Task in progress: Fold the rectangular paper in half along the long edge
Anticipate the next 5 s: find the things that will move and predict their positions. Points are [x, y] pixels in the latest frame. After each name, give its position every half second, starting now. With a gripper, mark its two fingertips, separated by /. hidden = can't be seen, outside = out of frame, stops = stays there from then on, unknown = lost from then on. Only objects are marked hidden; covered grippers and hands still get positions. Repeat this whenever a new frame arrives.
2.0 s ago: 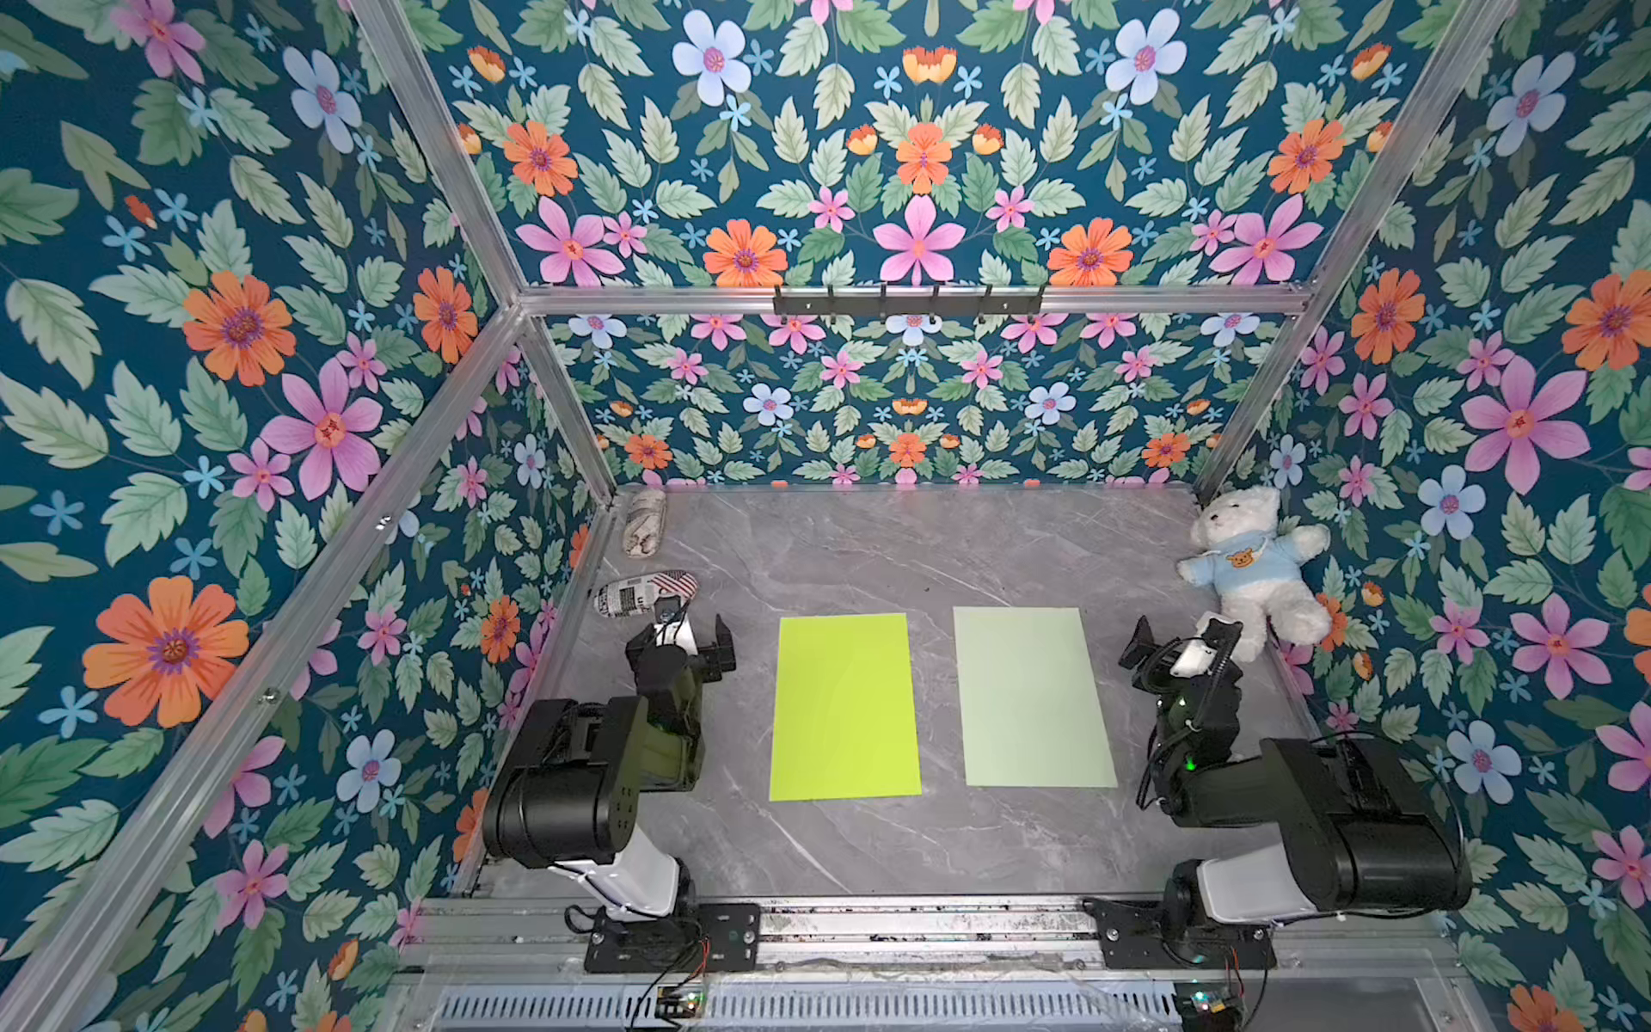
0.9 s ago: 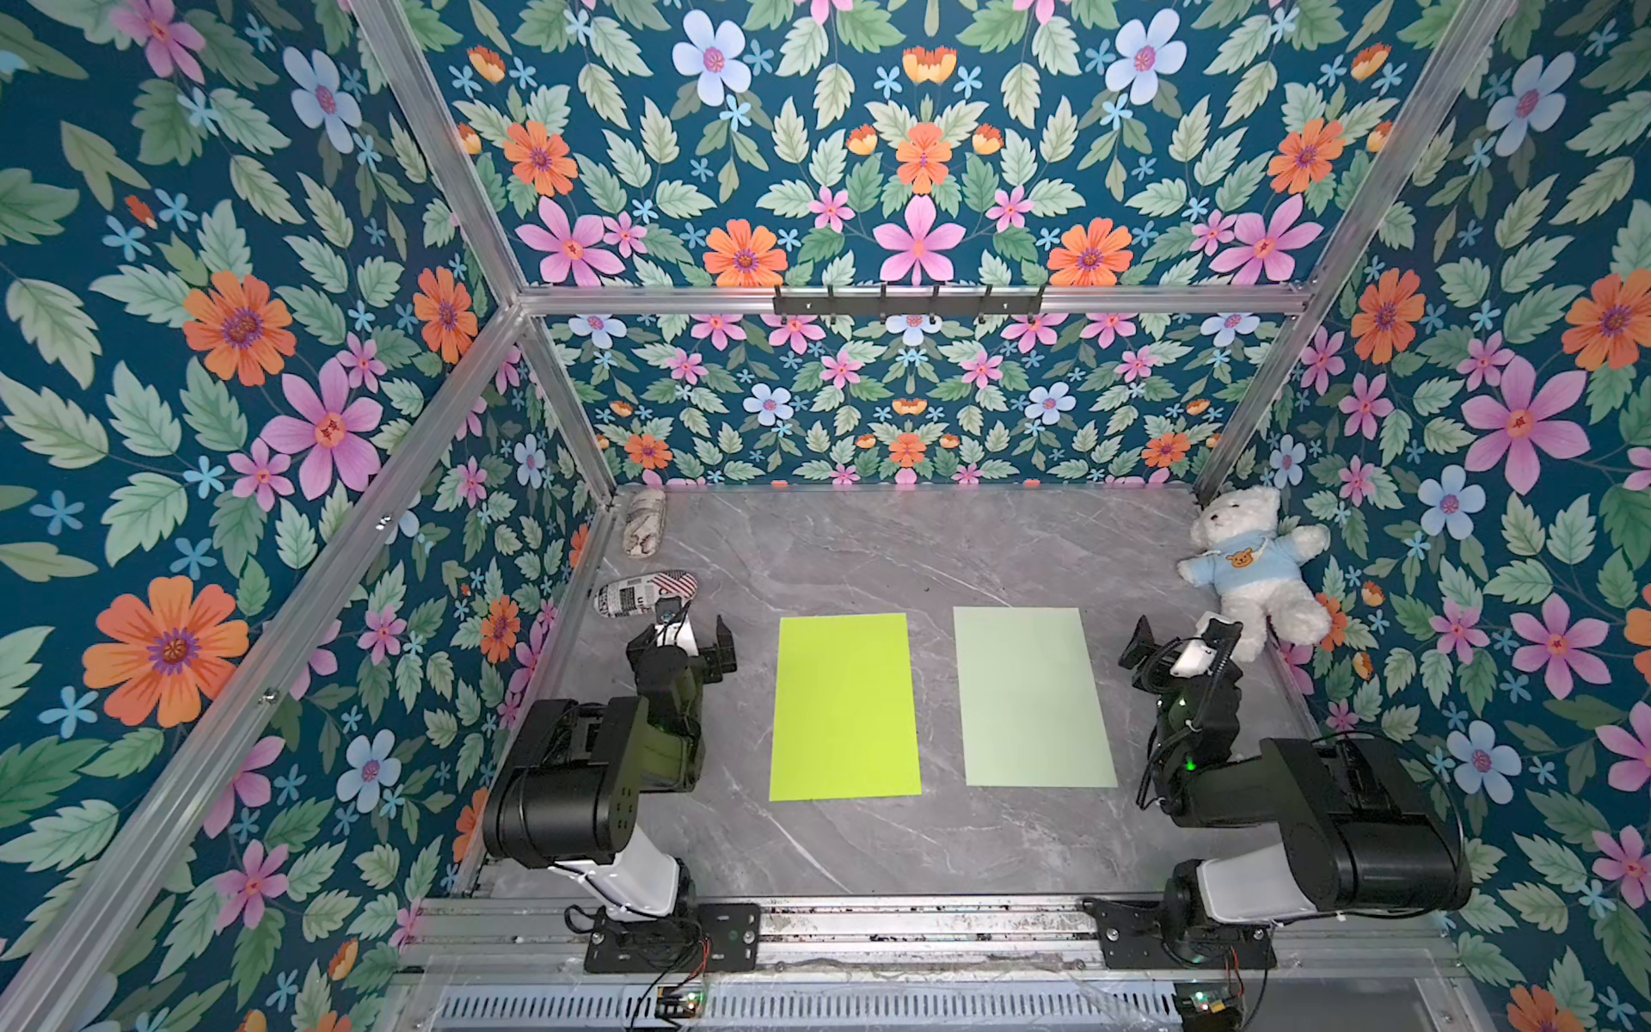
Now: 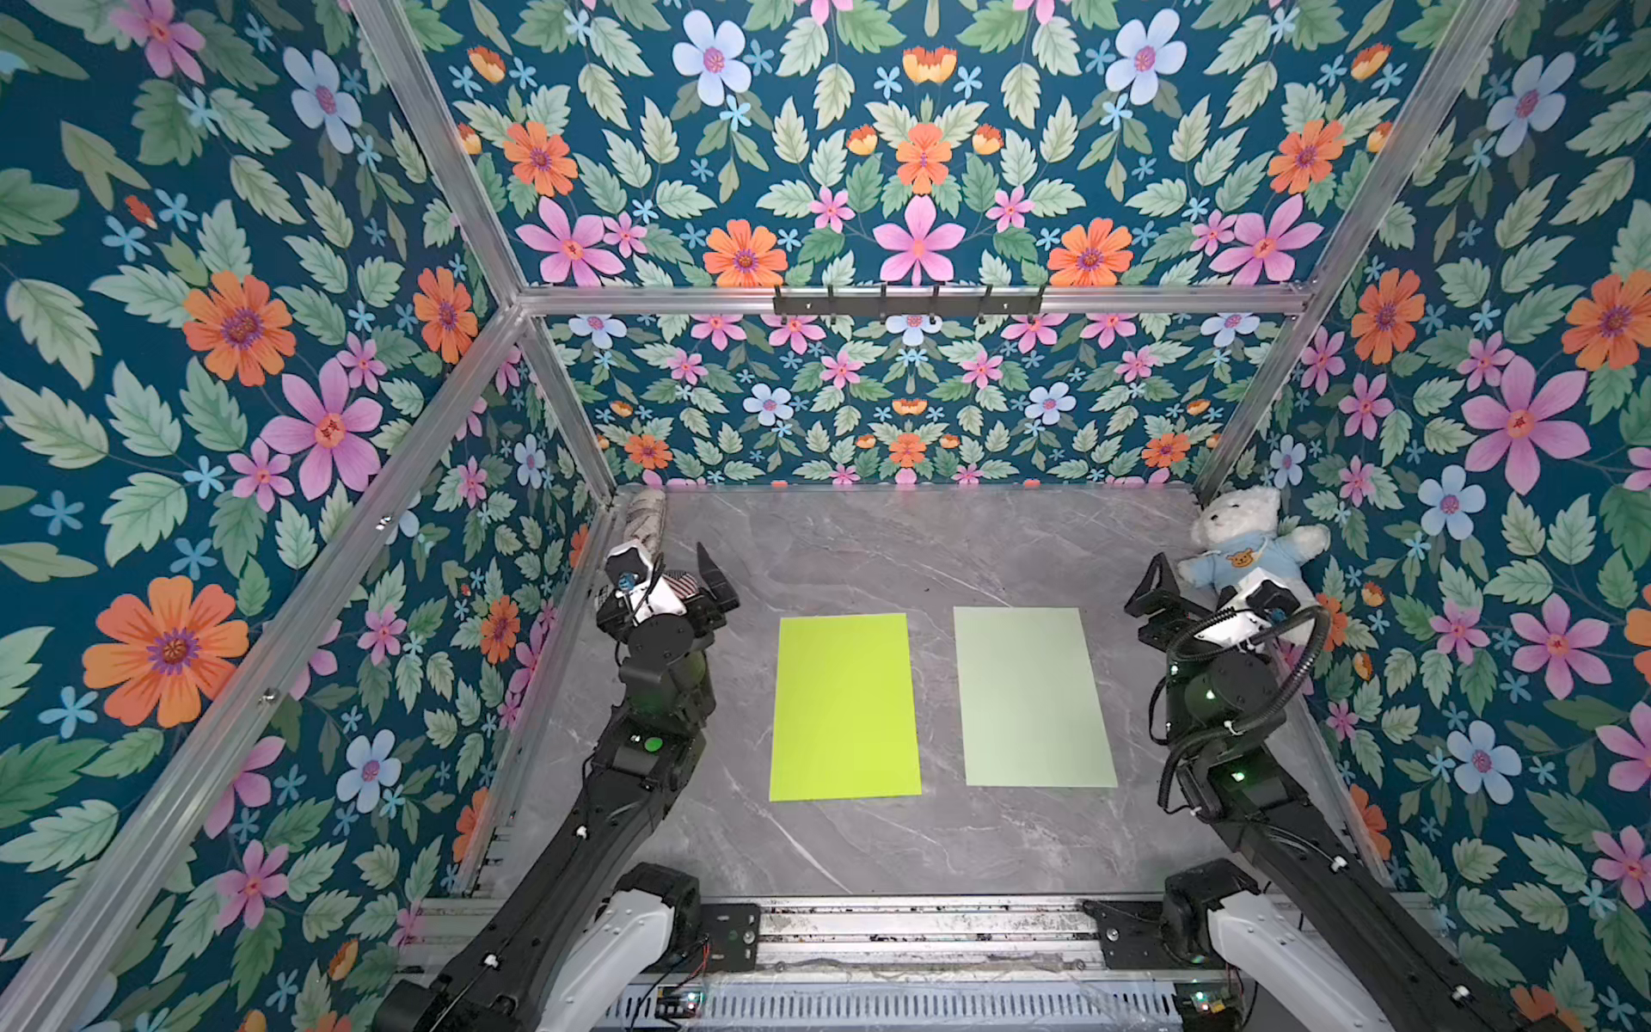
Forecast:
robot's left gripper: [626, 576]/[696, 548] [656, 603]/[717, 570] [670, 606]/[727, 575] [746, 628]/[746, 628] [766, 681]/[766, 681] [767, 696]/[767, 696] [771, 701]/[771, 701] [773, 697]/[773, 697] stops
robot's right gripper: [1155, 558]/[1219, 589] [1148, 572]/[1205, 612] [1067, 542]/[1131, 572] [1006, 632]/[1035, 637] [929, 663]/[957, 668] [902, 689]/[927, 695] [902, 695]/[929, 701] [893, 691]/[920, 696] [885, 689]/[914, 695] stops

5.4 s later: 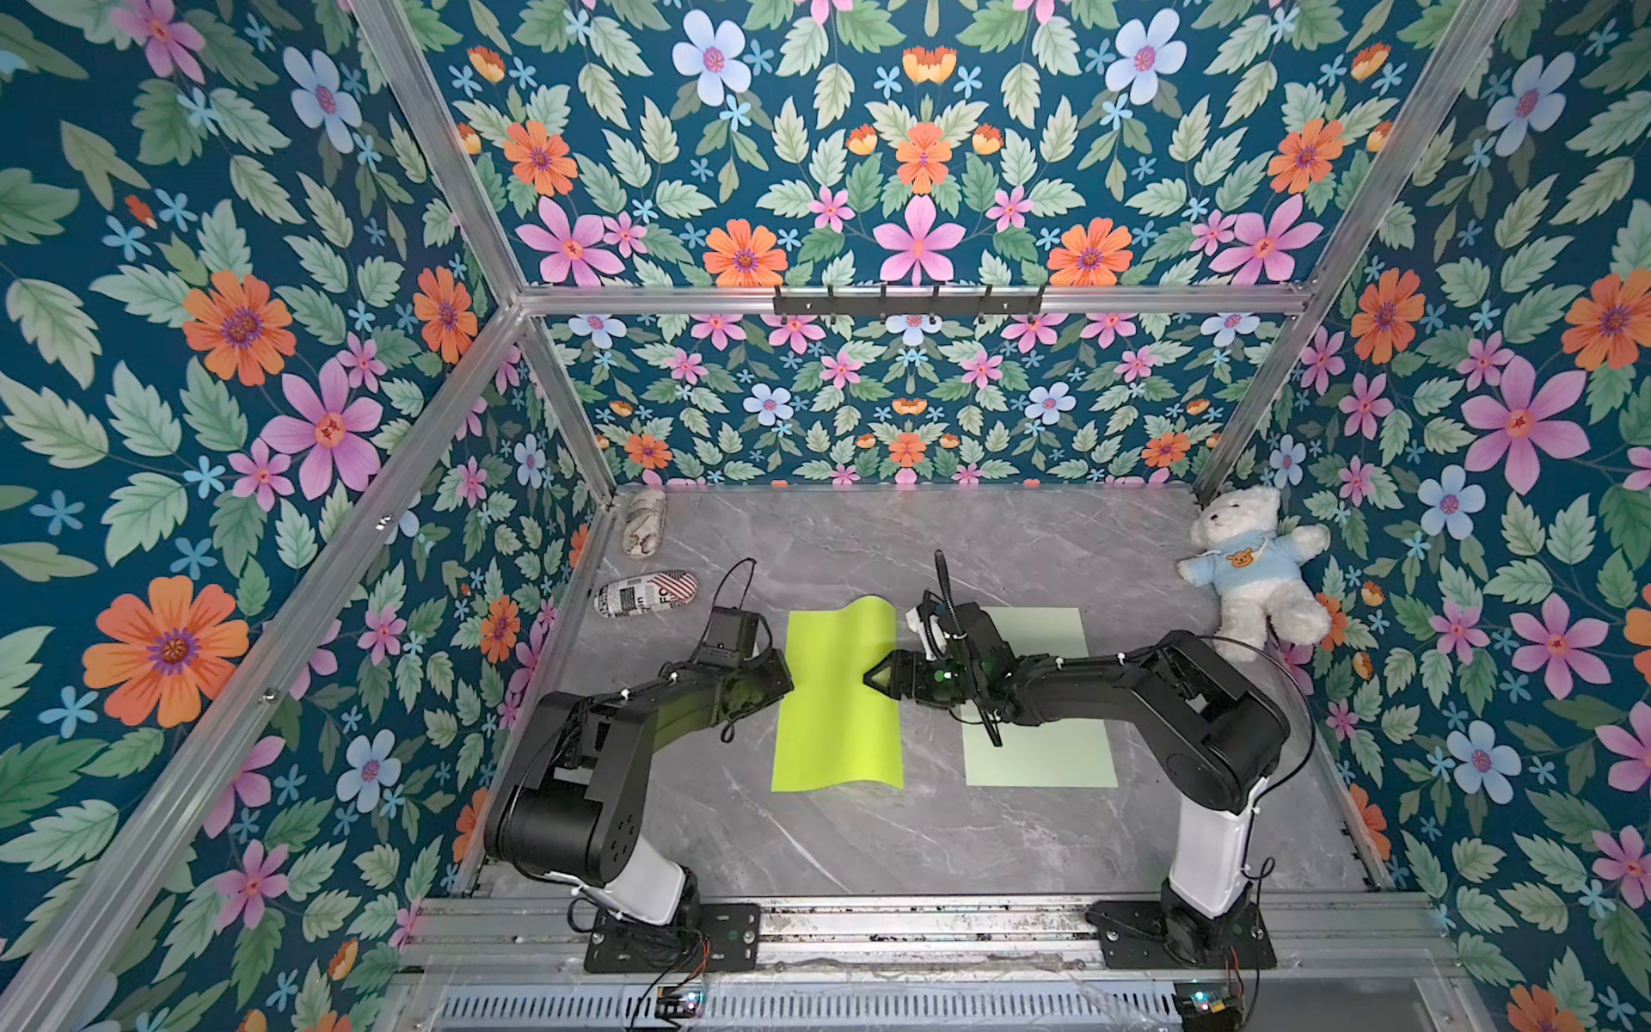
bright lime-green paper sheet: [841, 691] [838, 683] [834, 679] [833, 679] [835, 674] [842, 671] [850, 670] [857, 677] [864, 684] [875, 670] [870, 657]
robot's left gripper: [782, 692]/[782, 692] [782, 693]/[782, 693] [784, 691]/[784, 691] [786, 690]/[786, 690] [793, 688]/[793, 688] [803, 684]/[803, 684] [814, 681]/[814, 681] [821, 680]/[821, 680] [824, 683]/[824, 683] [809, 691]/[809, 691] [805, 638]/[809, 636]
robot's right gripper: [869, 682]/[900, 691] [860, 678]/[890, 686] [854, 673]/[883, 683] [846, 669]/[880, 683] [839, 664]/[872, 677] [832, 666]/[866, 677] [831, 666]/[864, 675] [840, 672]/[865, 679] [853, 681]/[870, 689] [860, 663]/[873, 672] [863, 629]/[867, 637]

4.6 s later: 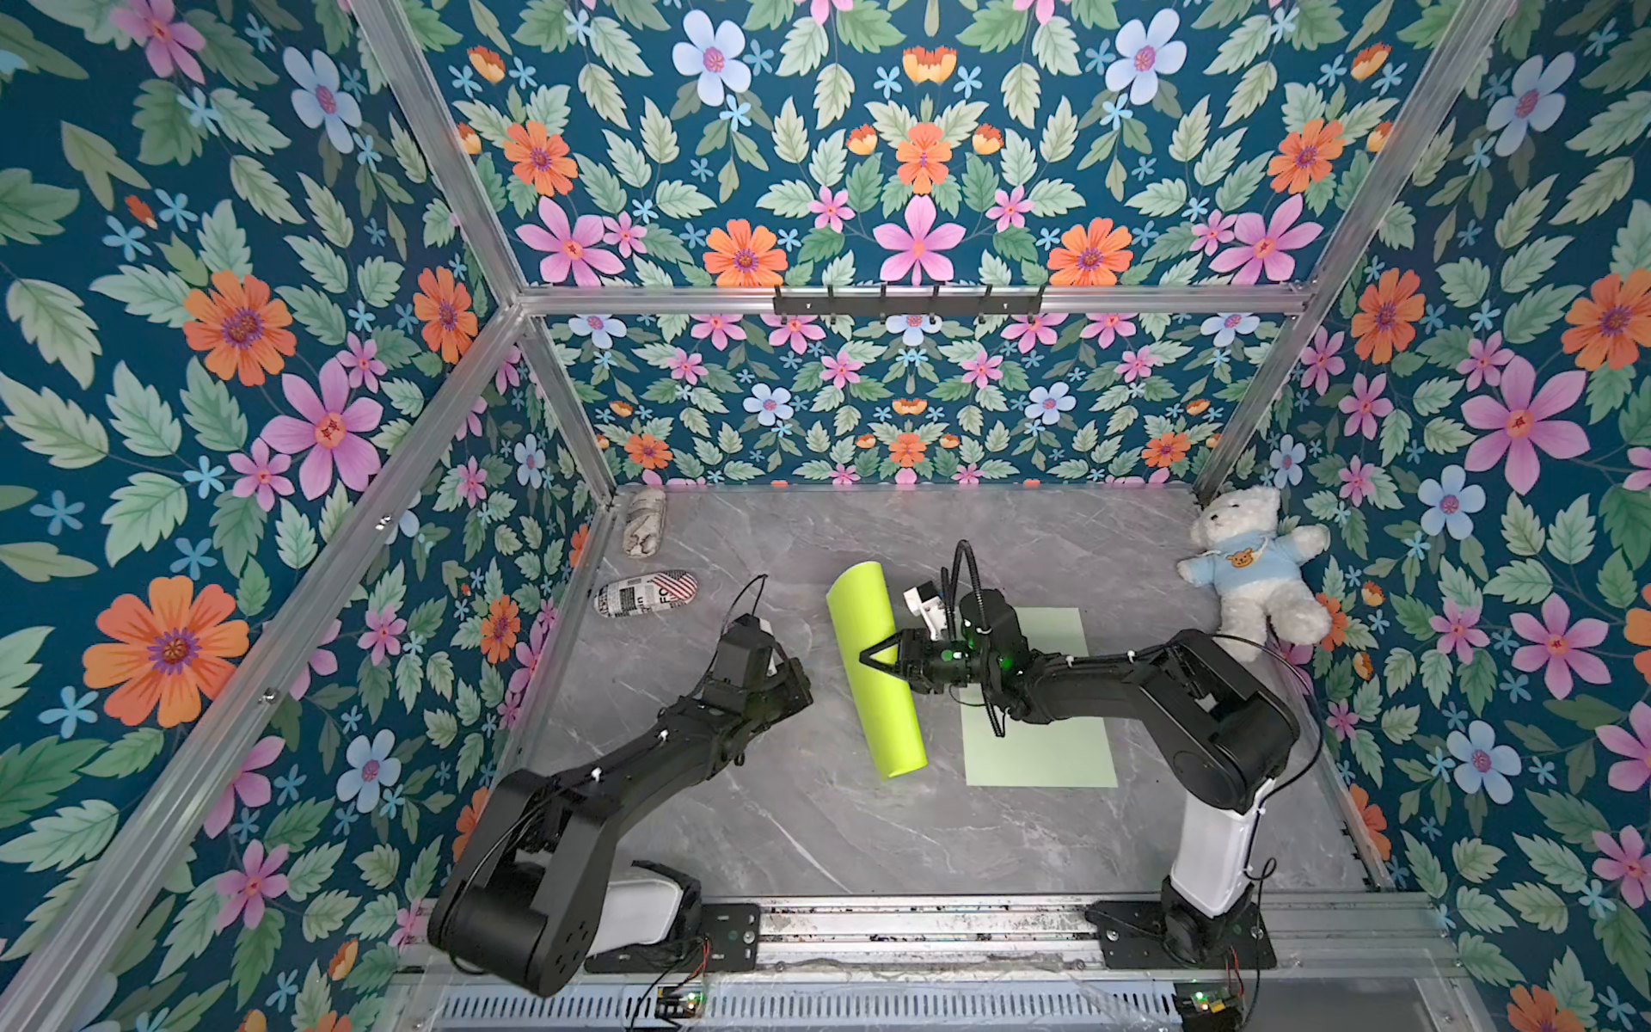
bright lime-green paper sheet: [877, 668] [869, 655] [873, 637] [876, 583] [879, 563] [874, 565] [869, 575] [863, 579] [859, 591] [853, 607] [916, 700]
robot's left gripper: [808, 683]/[809, 682] [808, 641]/[811, 639] [787, 630]/[793, 627] [787, 605]/[792, 600] [846, 559]/[846, 556] [849, 563]/[850, 561] [850, 563]/[852, 561] [852, 567]/[854, 565] [851, 566]/[854, 563] [846, 589]/[849, 587] [843, 590]/[846, 588]
robot's right gripper: [861, 657]/[872, 667] [862, 629]/[866, 637] [869, 614]/[868, 622] [910, 535]/[895, 544] [918, 521]/[901, 532] [917, 517]/[908, 527] [910, 533]/[908, 546] [896, 541]/[896, 556] [888, 550]/[889, 567] [881, 557]/[882, 575] [870, 570]/[873, 589]

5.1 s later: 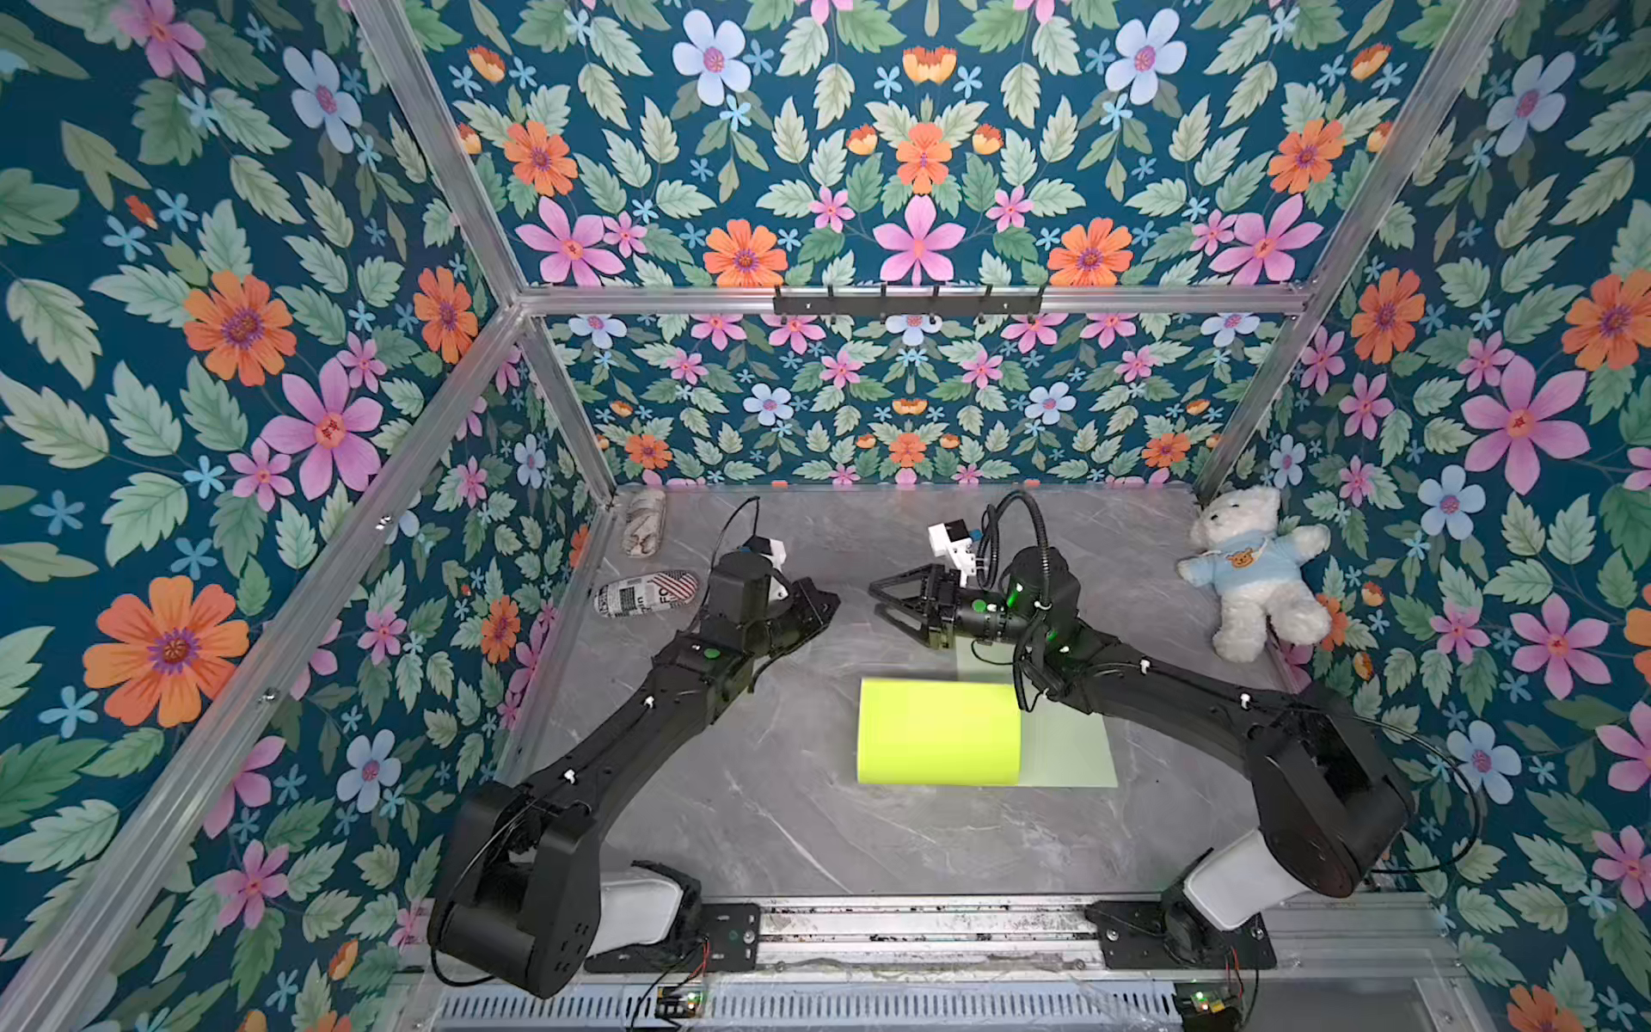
bright lime-green paper sheet: [939, 733] [913, 800] [911, 802] [926, 795] [894, 743] [877, 716] [868, 706] [855, 713] stops
robot's left gripper: [837, 601]/[839, 600] [832, 644]/[834, 643] [894, 731]/[894, 731] [910, 762]/[910, 762] [873, 718]/[873, 718] [856, 696]/[856, 696] [851, 685]/[851, 685] [835, 692]/[840, 687] [798, 664]/[807, 658] [775, 721]/[778, 719] [768, 737]/[771, 735]
robot's right gripper: [871, 589]/[876, 609] [934, 567]/[954, 582] [973, 695]/[1007, 708] [971, 703]/[1004, 718] [973, 704]/[1004, 722] [939, 693]/[967, 711] [922, 697]/[950, 715] [911, 695]/[938, 712] [903, 699]/[932, 714] stops

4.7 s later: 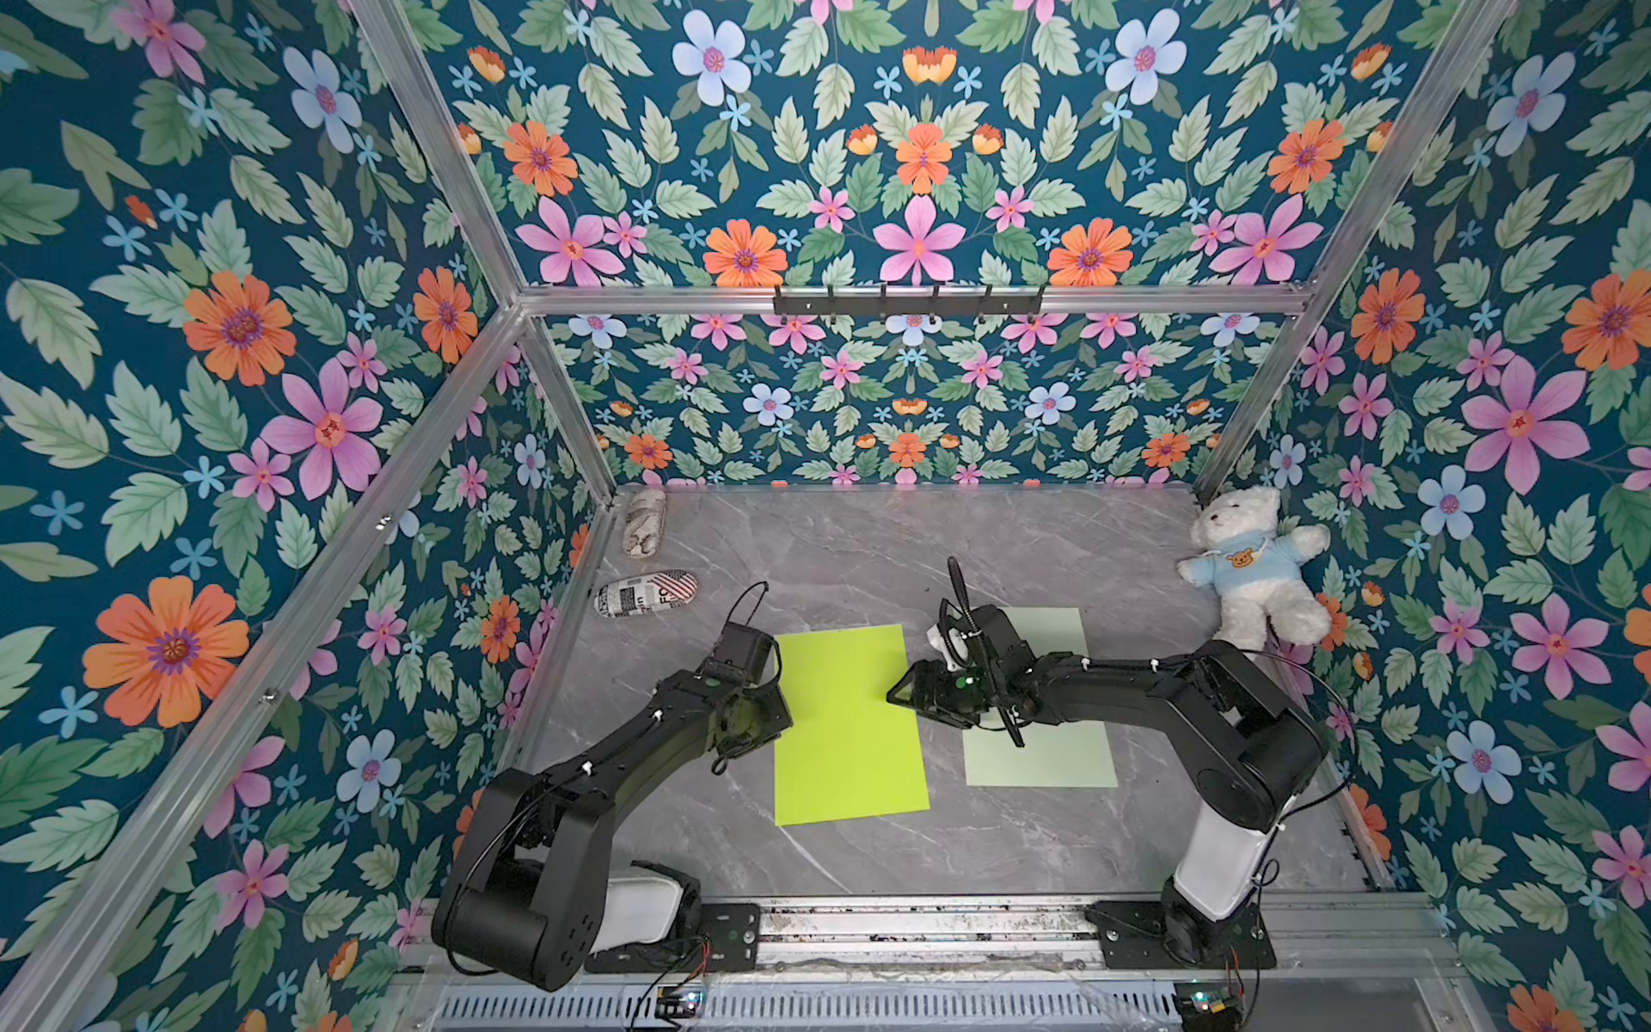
robot's right gripper: [891, 699]/[920, 713] [891, 698]/[922, 710] [887, 699]/[919, 709] [882, 699]/[913, 709] [874, 698]/[907, 709] [865, 693]/[897, 705] [859, 690]/[890, 702] [844, 685]/[875, 697] [821, 686]/[853, 694] [808, 691]/[841, 693] [817, 697]/[839, 696]

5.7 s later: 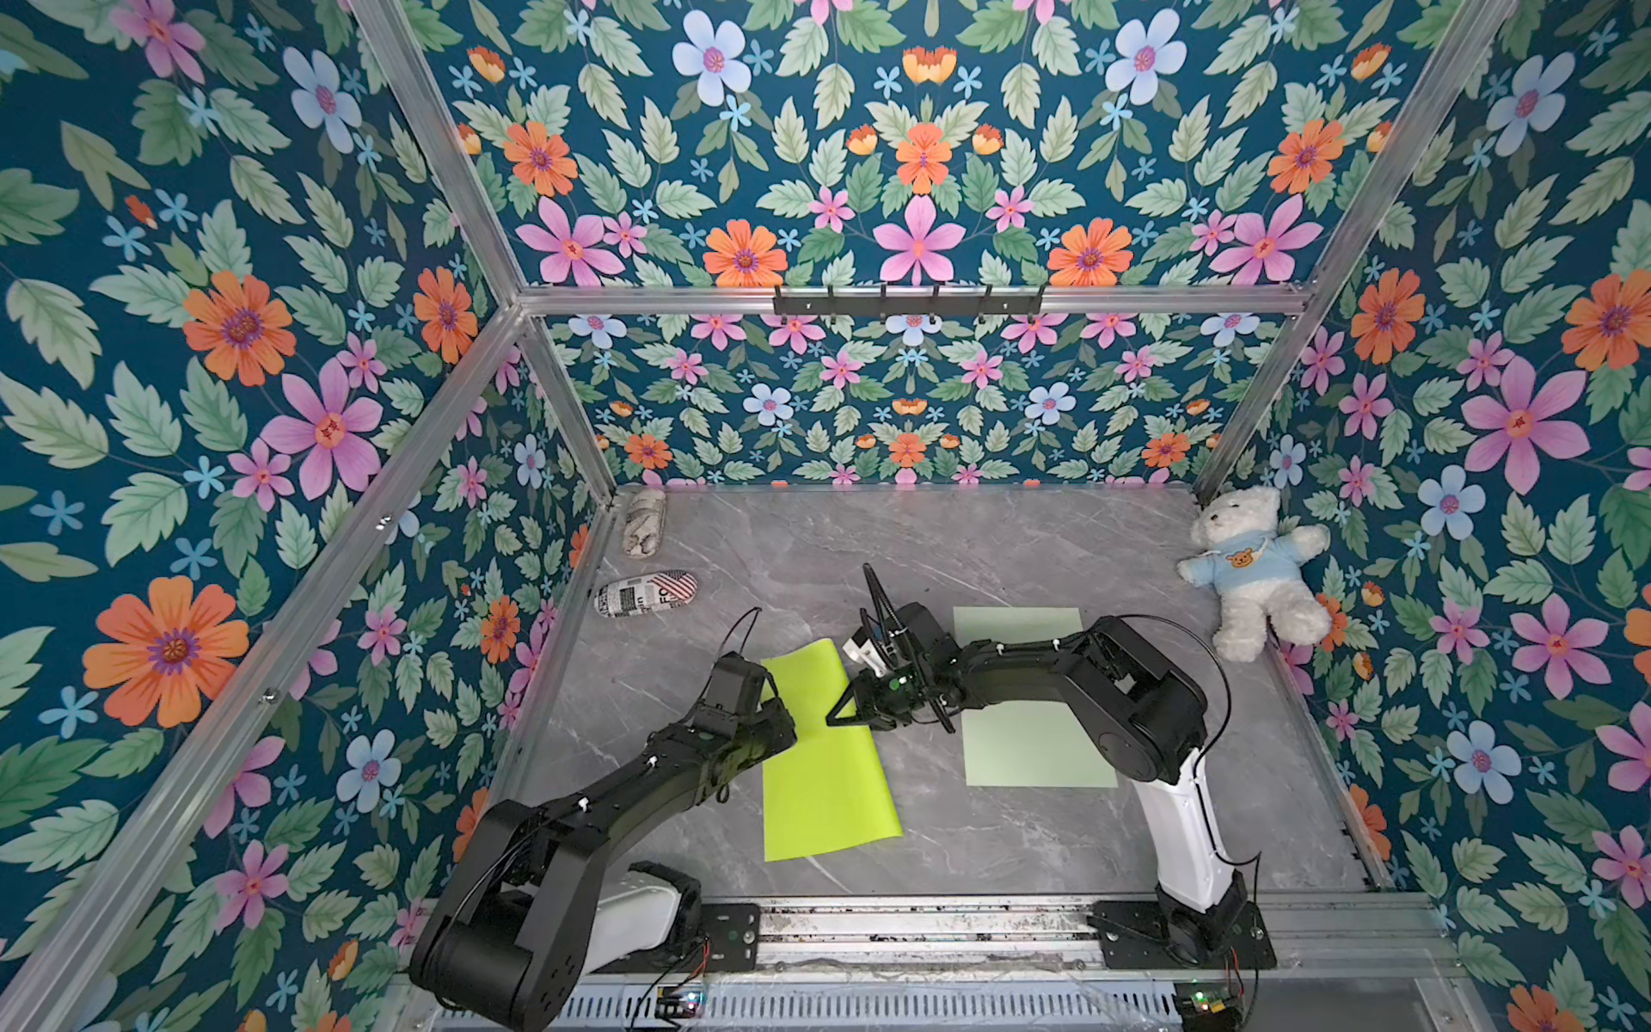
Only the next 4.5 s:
bright lime-green paper sheet: [820, 751] [828, 747] [838, 740] [838, 736] [845, 724] [852, 717] [855, 716] [859, 720] [861, 676] [903, 579]
robot's left gripper: [778, 731]/[792, 724] [774, 723]/[788, 715] [772, 725]/[782, 720] [778, 750]/[783, 748] [799, 740]/[799, 740] [814, 734]/[814, 734] [820, 732]/[820, 732] [816, 731]/[823, 728] [786, 663]/[801, 654] [812, 566]/[816, 560]
robot's right gripper: [831, 722]/[841, 726] [833, 723]/[842, 728] [847, 714]/[857, 719] [849, 709]/[859, 714] [837, 701]/[857, 712] [830, 695]/[851, 708] [831, 689]/[851, 703] [842, 692]/[852, 703] [840, 642]/[839, 653] [904, 538]/[889, 545]

